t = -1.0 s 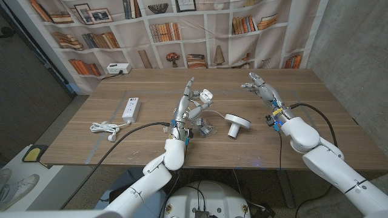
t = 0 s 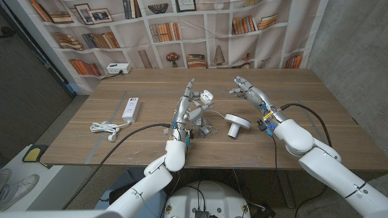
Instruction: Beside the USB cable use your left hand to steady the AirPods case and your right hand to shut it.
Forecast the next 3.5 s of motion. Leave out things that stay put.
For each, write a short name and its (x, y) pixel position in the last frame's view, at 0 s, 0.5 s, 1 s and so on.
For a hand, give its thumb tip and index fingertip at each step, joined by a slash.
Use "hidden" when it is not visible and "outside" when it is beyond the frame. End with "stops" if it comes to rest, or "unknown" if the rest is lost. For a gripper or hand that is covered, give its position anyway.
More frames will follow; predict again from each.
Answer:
right robot hand: (229, 92)/(235, 80) (223, 94)/(228, 82) (219, 95)/(223, 83) (215, 97)/(219, 85) (212, 98)/(215, 87) (209, 99)/(213, 88) (213, 94)/(215, 87) (216, 91)/(216, 87)

